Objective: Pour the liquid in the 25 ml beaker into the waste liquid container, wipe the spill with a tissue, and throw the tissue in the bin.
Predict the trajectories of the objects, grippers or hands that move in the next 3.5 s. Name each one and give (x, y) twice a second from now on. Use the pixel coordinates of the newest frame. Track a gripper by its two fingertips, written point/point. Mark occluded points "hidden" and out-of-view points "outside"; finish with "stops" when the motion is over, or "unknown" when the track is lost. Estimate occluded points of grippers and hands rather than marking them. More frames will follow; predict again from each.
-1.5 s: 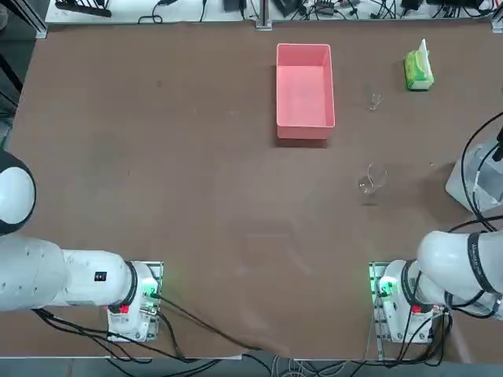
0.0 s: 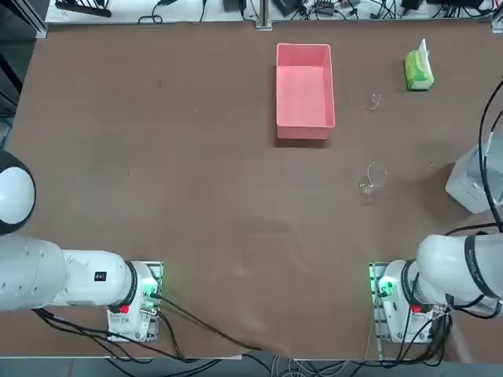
right gripper: outside outside (477, 39)/(501, 40) (467, 30)/(494, 32) (458, 22)/(488, 23) (449, 18)/(481, 18) (442, 16)/(474, 16) (441, 16)/(472, 15)

